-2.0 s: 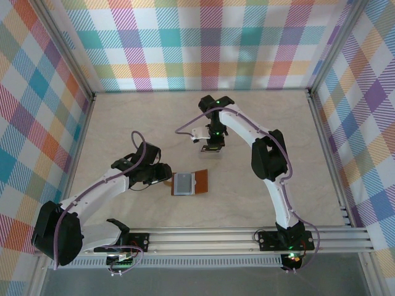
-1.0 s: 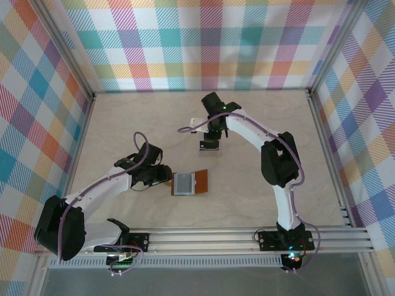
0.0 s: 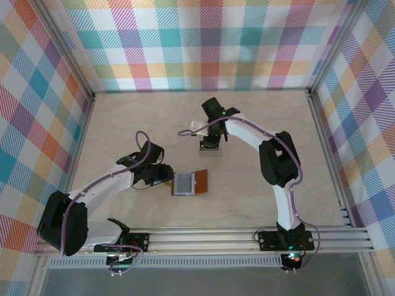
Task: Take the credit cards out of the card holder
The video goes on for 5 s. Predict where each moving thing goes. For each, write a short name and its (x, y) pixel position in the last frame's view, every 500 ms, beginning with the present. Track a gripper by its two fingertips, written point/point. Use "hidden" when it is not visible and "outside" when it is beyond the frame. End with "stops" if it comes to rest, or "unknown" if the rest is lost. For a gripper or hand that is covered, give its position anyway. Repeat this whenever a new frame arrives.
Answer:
robot's left gripper: (164, 177)/(173, 175) (164, 177)/(172, 175) (166, 177)/(174, 175) (171, 177)/(176, 176) (172, 179)/(176, 178) (172, 182)/(174, 181) (171, 182)/(172, 182) (173, 179)/(173, 179) (176, 184)/(177, 184) (178, 187)/(178, 187) (178, 187)/(178, 187)
robot's right gripper: (208, 139)/(209, 129) (208, 136)/(208, 126) (207, 137)/(209, 126) (198, 143)/(204, 134) (201, 153)/(210, 149) (197, 154)/(206, 151) (188, 160)/(195, 159) (185, 170)/(187, 170) (180, 179)/(181, 179) (179, 181)/(181, 181) (180, 180)/(186, 180)

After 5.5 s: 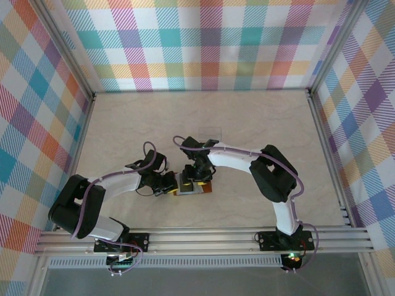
robot's left gripper: (178, 187)/(178, 187) (178, 186)/(178, 186) (178, 181)/(178, 181) (189, 176)/(189, 176) (187, 179)/(187, 179) (187, 180)/(187, 180) (186, 180)/(186, 180) (186, 180)/(186, 180) (186, 180)/(186, 180) (185, 180)/(186, 180) (190, 179)/(190, 179)
robot's right gripper: (188, 180)/(199, 179) (195, 179)/(208, 177) (200, 180)/(212, 178) (203, 179)/(215, 176) (209, 180)/(219, 178) (200, 174)/(204, 174) (191, 177)/(194, 177) (192, 179)/(196, 179) (193, 178)/(197, 179) (195, 177)/(200, 177) (196, 174)/(201, 175)

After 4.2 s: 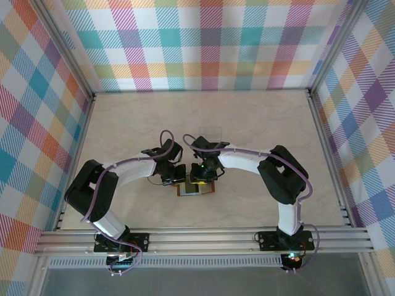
black credit card: (192, 183) (192, 183) (193, 183) (193, 183) (192, 183) (198, 181) (204, 176) (208, 156) (209, 148) stops
robot's left gripper: (186, 180)/(186, 180) (186, 178)/(186, 178) (188, 183)/(189, 183) (187, 185)/(187, 185) (187, 184)/(187, 184) (187, 184)/(187, 184) (185, 178)/(186, 178) (183, 176)/(184, 176) (181, 174)/(182, 174) (179, 177)/(180, 177) (178, 178)/(179, 178)
robot's right gripper: (194, 178)/(199, 178) (196, 176)/(202, 176) (196, 176)/(200, 177) (195, 180)/(199, 180) (195, 179)/(196, 179) (205, 175)/(206, 175) (208, 174)/(208, 174) (211, 148)/(212, 148) (212, 145)/(212, 144) (212, 137)/(212, 137) (215, 142)/(215, 141)

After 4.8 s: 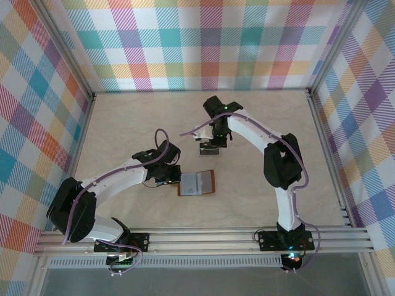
robot's right gripper: (215, 140)/(215, 140) (214, 141)/(213, 134) (211, 137)/(211, 127) (210, 136)/(212, 125) (204, 140)/(212, 132) (201, 154)/(208, 152) (193, 166)/(199, 167) (183, 178)/(187, 178) (181, 180)/(186, 181) (185, 181)/(193, 180) (196, 180)/(207, 177)

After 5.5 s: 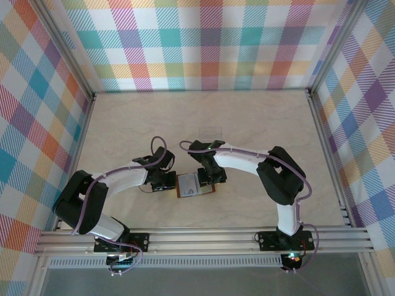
robot's right gripper: (206, 181)/(217, 179) (204, 186)/(212, 185) (203, 182)/(212, 182) (188, 176)/(194, 176) (183, 180)/(188, 181) (185, 181)/(190, 181) (189, 181)/(195, 181) (187, 180)/(192, 181) (186, 181)/(191, 182) (190, 181)/(195, 182) (189, 176)/(195, 177)

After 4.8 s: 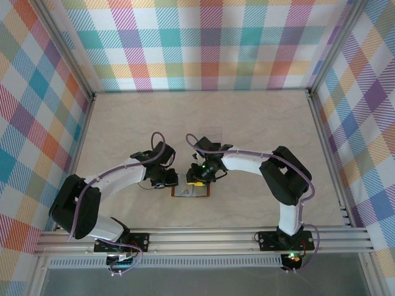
robot's right gripper: (189, 179)/(195, 180) (190, 177)/(195, 178) (189, 180)/(193, 181) (191, 180)/(192, 181) (198, 179)/(199, 179) (192, 179)/(193, 180) (191, 180)/(192, 180) (191, 180)/(193, 180) (192, 180)/(193, 180) (201, 180)/(201, 180) (202, 179)/(205, 179)

